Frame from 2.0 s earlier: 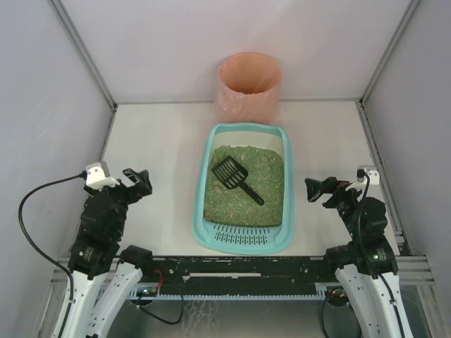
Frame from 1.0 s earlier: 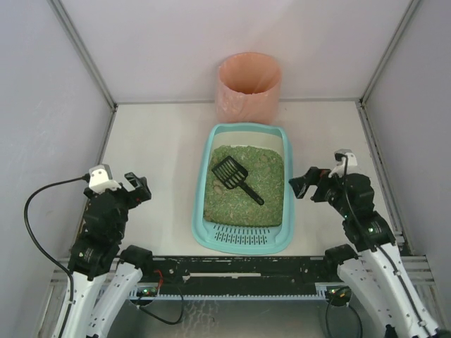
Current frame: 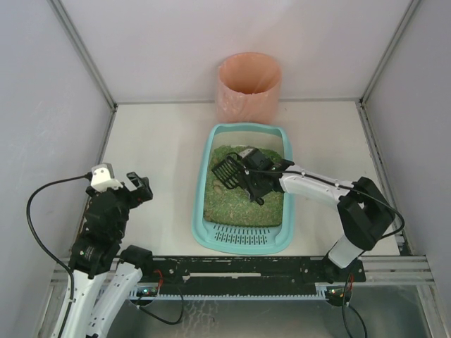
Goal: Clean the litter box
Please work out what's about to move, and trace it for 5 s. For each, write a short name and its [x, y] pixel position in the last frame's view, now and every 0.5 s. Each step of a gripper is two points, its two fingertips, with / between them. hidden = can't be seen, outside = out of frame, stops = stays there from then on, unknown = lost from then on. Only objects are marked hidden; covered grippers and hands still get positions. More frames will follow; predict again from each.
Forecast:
black slotted litter scoop: [236, 178] [241, 174] [243, 170] [245, 170] [246, 172] [246, 174] [247, 175] [247, 175] [247, 175] [247, 173] [249, 170]
robot's left gripper: [120, 187]/[146, 178] [122, 187]/[148, 179] [156, 170]/[178, 171] [215, 168]/[232, 182] [240, 173]/[250, 188] [245, 178]/[252, 190] [244, 178]/[252, 189] [244, 177]/[250, 186] [247, 182]/[247, 182] [242, 177]/[242, 177] [249, 175]/[249, 175]
robot's right gripper: [250, 197]/[261, 191] [255, 196]/[258, 194] [259, 195]/[262, 193] [261, 196]/[264, 194] [261, 200]/[264, 198] [260, 199]/[263, 197] [264, 195]/[267, 194] [264, 196]/[267, 194] [265, 193]/[269, 191] [265, 182]/[280, 178] [264, 173]/[273, 175]

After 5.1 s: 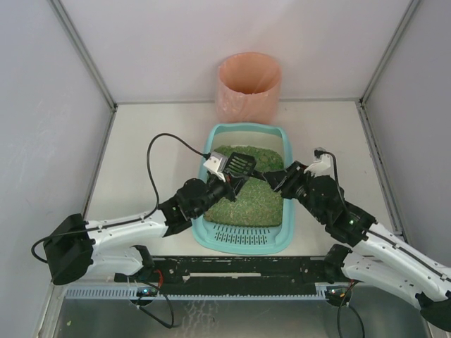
black slotted litter scoop: [249, 169] [250, 169] [250, 180] [247, 191] [244, 192] stops
robot's left gripper: [249, 175]/[249, 175] [235, 175]/[248, 183] [232, 172]/[246, 192] [246, 187]/[250, 201] [250, 187]/[253, 198] [250, 189]/[251, 192] [250, 192]/[250, 192] [250, 191]/[250, 191] stops
robot's right gripper: [264, 174]/[270, 176] [267, 173]/[268, 173] [261, 181]/[262, 180] [258, 188]/[260, 187] [254, 191]/[255, 190] [255, 188]/[257, 188] [250, 182]/[262, 176] [248, 181]/[256, 179] [247, 182]/[253, 181] stops

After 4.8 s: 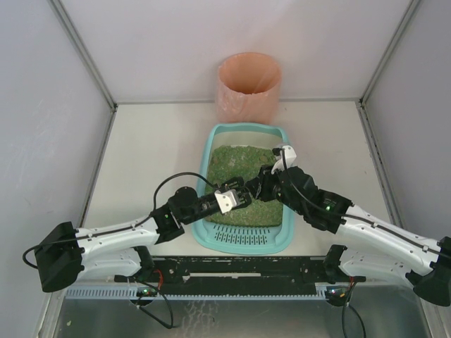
black slotted litter scoop: [243, 189] [242, 189] [247, 187] [254, 178] [262, 164] [258, 159] [265, 165] [259, 159] [261, 149] stops
robot's left gripper: [249, 189]/[249, 189] [248, 188]/[248, 188] [233, 173]/[245, 188] [180, 165]/[201, 167] [157, 176]/[181, 178] [121, 179]/[147, 173] [114, 182]/[139, 173] [116, 181]/[141, 173] [120, 180]/[144, 173] stops
robot's right gripper: [246, 184]/[251, 183] [248, 184]/[250, 184] [253, 181]/[255, 181] [259, 173]/[261, 172] [264, 153]/[265, 153] [261, 146]/[262, 145] [261, 151]/[263, 150] [251, 148]/[253, 147] [259, 136]/[261, 136] [262, 137]/[264, 137] [254, 137]/[255, 136]

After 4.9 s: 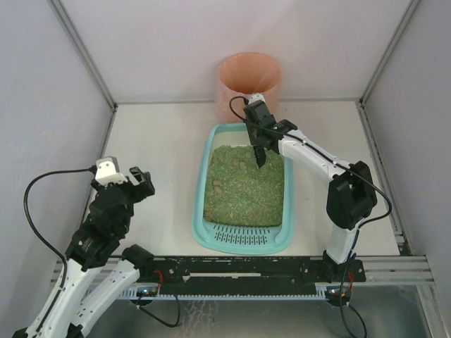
black slotted litter scoop: [259, 149] [255, 145] [248, 147] [240, 153] [239, 160] [240, 158] [251, 159] [259, 158] [265, 164] [263, 164] [260, 166]
beige litter clump: [242, 165] [242, 165] [235, 168] [228, 167] [225, 163] [225, 156] [237, 154] [245, 152] [254, 161] [255, 167] [250, 167]
robot's left gripper: [124, 180]/[148, 173] [120, 181]/[144, 173] [120, 181]/[143, 173] [120, 181]/[143, 173] [120, 180]/[143, 172] [122, 180]/[145, 172] [122, 180]/[145, 172] [123, 179]/[149, 171] [132, 172]/[159, 165] [133, 162]/[160, 156] [135, 162]/[161, 157]
robot's right gripper: [255, 137]/[257, 137] [251, 136]/[253, 135] [250, 138]/[252, 138] [241, 148]/[243, 148] [247, 156]/[248, 157] [251, 153]/[252, 154] [266, 150]/[267, 151] [278, 156]/[278, 157] [281, 164]/[282, 165] stops

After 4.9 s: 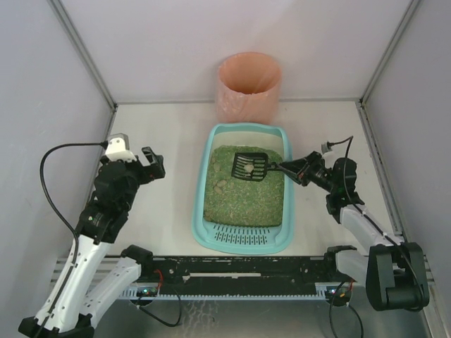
black slotted litter scoop: [259, 167] [261, 163] [261, 161] [264, 146] [277, 112] [279, 79] [270, 61] [263, 62] [259, 95] [256, 143] [251, 159]
beige litter clump: [249, 168] [253, 164] [250, 164] [252, 150] [264, 113] [267, 80] hidden hidden hidden hidden hidden
robot's left gripper: [135, 162]/[161, 156] [135, 162]/[161, 157] [134, 161]/[160, 156] [134, 162]/[160, 156] [135, 163]/[160, 157] [136, 163]/[161, 157] [137, 163]/[161, 157] [138, 163]/[162, 158] [144, 163]/[167, 159] [155, 165]/[177, 163] [176, 173]/[199, 178]
robot's right gripper: [280, 164]/[280, 165] [279, 161]/[279, 162] [277, 158]/[278, 159] [282, 153]/[283, 154] [296, 108]/[296, 110] [294, 79]/[294, 80] [272, 53]/[274, 54] [265, 53]/[267, 52] [271, 89]/[273, 89] [264, 141]/[266, 141] [256, 155]/[258, 155]

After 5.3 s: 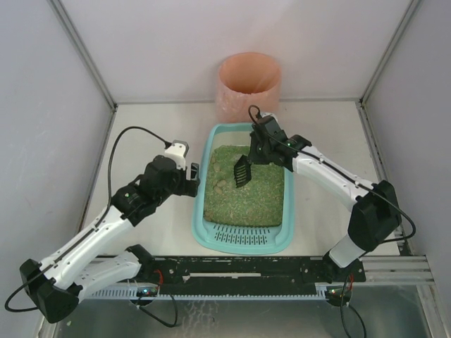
black slotted litter scoop: [247, 165] [237, 171] [229, 177] [232, 179] [238, 174] [248, 170] [259, 170] [262, 168] [251, 166] [240, 179] [230, 182]
robot's left gripper: [177, 175]/[199, 180] [171, 173]/[194, 179] [169, 173]/[192, 178] [167, 172]/[190, 177] [165, 172]/[188, 176] stops
robot's right gripper: [249, 160]/[251, 160] [236, 168]/[238, 168] [236, 175]/[237, 176] [245, 175]/[246, 175] [251, 172]/[252, 172] [273, 170]/[273, 170] [273, 173]/[273, 174] [280, 170]/[280, 171] [265, 164]/[266, 165] [246, 175]/[247, 176] [233, 178]/[235, 178]

